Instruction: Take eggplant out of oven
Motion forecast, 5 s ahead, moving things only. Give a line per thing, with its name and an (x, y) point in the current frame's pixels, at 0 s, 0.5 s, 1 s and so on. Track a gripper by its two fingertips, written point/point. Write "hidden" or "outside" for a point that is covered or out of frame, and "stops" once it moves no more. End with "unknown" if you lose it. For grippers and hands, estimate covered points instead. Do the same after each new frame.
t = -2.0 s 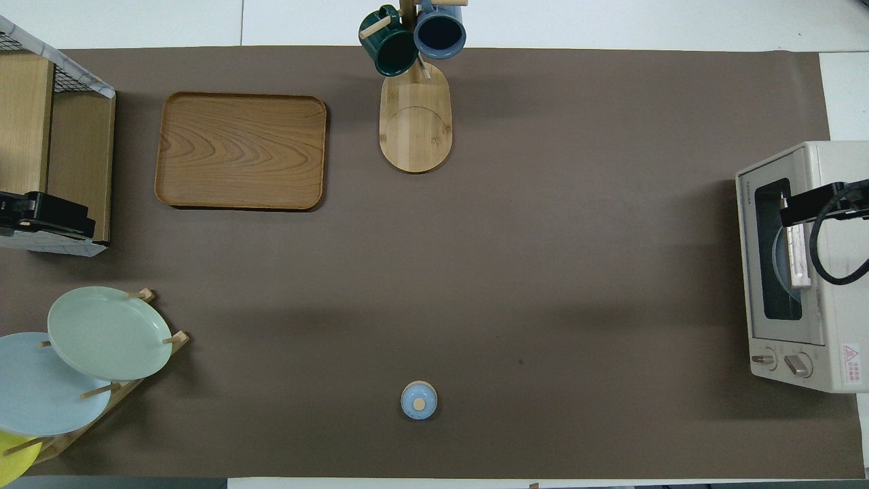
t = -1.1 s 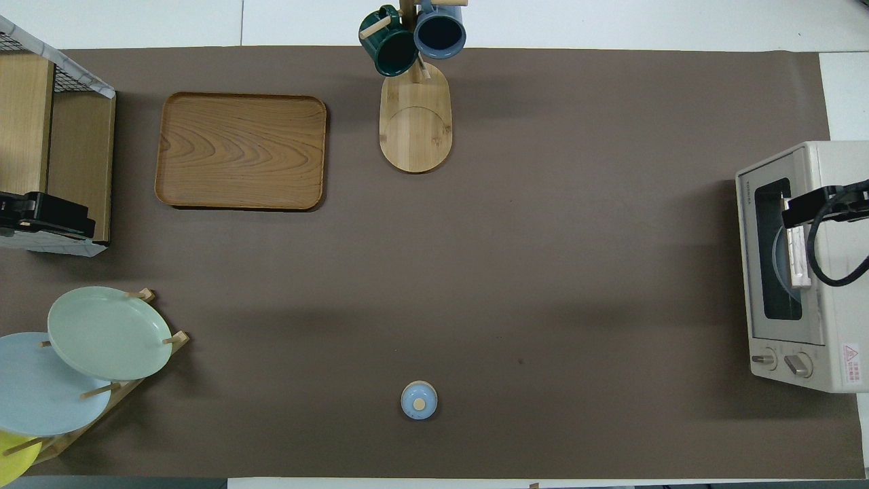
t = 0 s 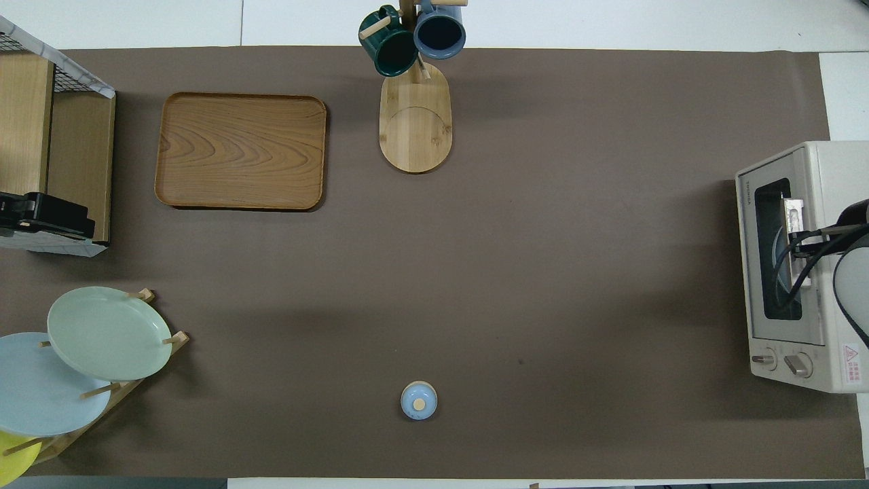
toaster oven door: (781, 247) (775, 247) (736, 250) (717, 253) (706, 255) (706, 255) (706, 255) (706, 255) (706, 255) hidden (706, 255)
light blue plate: (817, 254) (817, 254) hidden hidden hidden hidden hidden (762, 255) (768, 251) (725, 217) (572, 229)
robot's right gripper: (798, 250)/(798, 250) (781, 250)/(781, 250) (702, 251)/(702, 251) (663, 246)/(662, 246) (644, 237)/(644, 237) (673, 230)/(644, 230) (723, 246)/(695, 243) (717, 258)/(697, 257) (718, 260)/(708, 260) (689, 238)/(688, 238) (530, 235)/(528, 236)

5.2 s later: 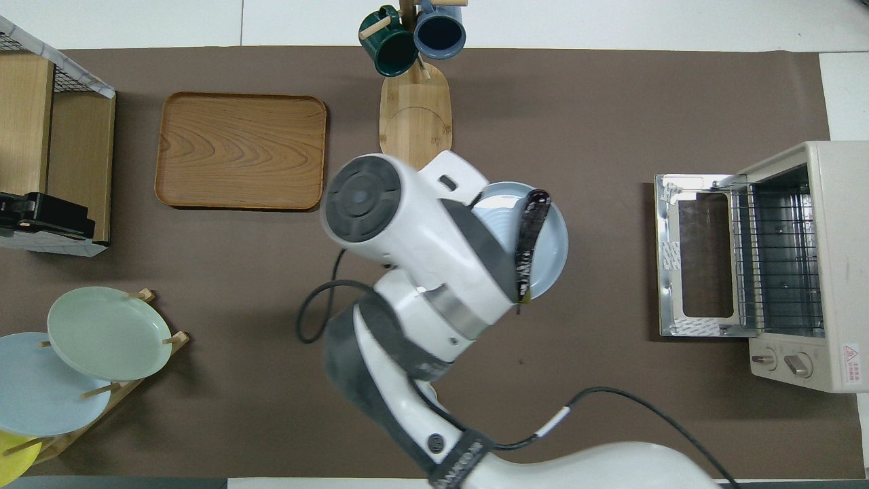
toaster oven door: (706, 255) (706, 255) (706, 255) (706, 255) (706, 255) (706, 255) (707, 255) (715, 253) (752, 249) (777, 247) (781, 247)
light blue plate: (509, 242) (429, 259) (407, 266) stops
dark purple eggplant: (530, 246) (448, 264) hidden hidden (403, 267) (401, 265) (401, 265) (401, 265) hidden hidden (358, 230)
robot's left gripper: (83, 227)/(7, 227) (83, 227)/(7, 227) (83, 227)/(7, 227) (83, 227)/(7, 227) (83, 227)/(7, 226) (136, 240)/(63, 234) (341, 264)/(283, 257) (412, 265)/(364, 257) (428, 271)/(382, 263) (417, 269)/(395, 266) (375, 235)/(362, 235)
robot's right gripper: (456, 246)/(454, 246) (375, 259)/(374, 260) (358, 267)/(356, 267) (386, 238)/(364, 237) (582, 246)/(582, 246) (644, 266)/(643, 266) (649, 269)/(648, 269) (660, 268)/(659, 268) (727, 263)/(726, 263) (795, 261)/(794, 261) (816, 250)/(807, 252)

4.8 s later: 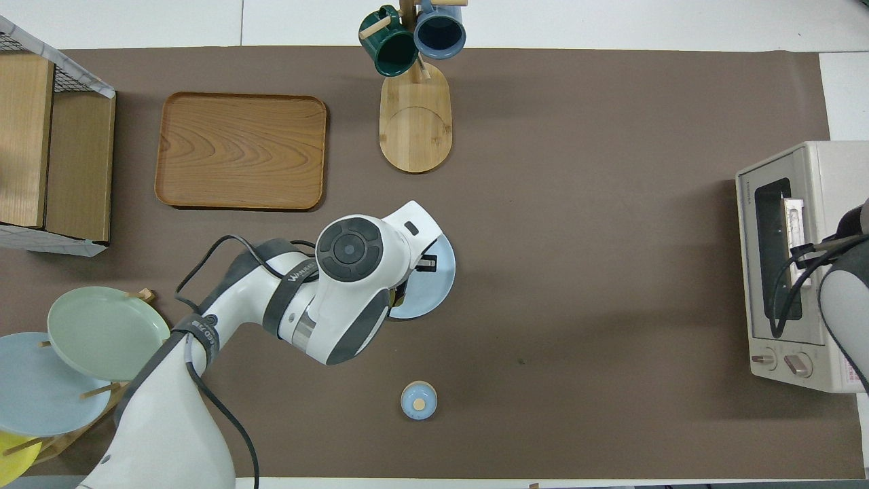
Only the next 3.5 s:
dark purple eggplant: (407, 261) (283, 185) (233, 155) (227, 151) stops
robot's left gripper: (408, 260)/(396, 259) (294, 185)/(281, 187) (237, 150)/(225, 152) (237, 147)/(218, 150) (203, 139)/(152, 151) (130, 192)/(63, 206) (141, 259)/(72, 268) (118, 231)/(44, 238)
robot's right gripper: (815, 259)/(811, 259) (829, 241)/(790, 249) (830, 234)/(762, 248) (824, 229)/(755, 242) (832, 225)/(761, 239) (851, 225)/(778, 236) (861, 220)/(787, 231) (860, 219)/(786, 231)

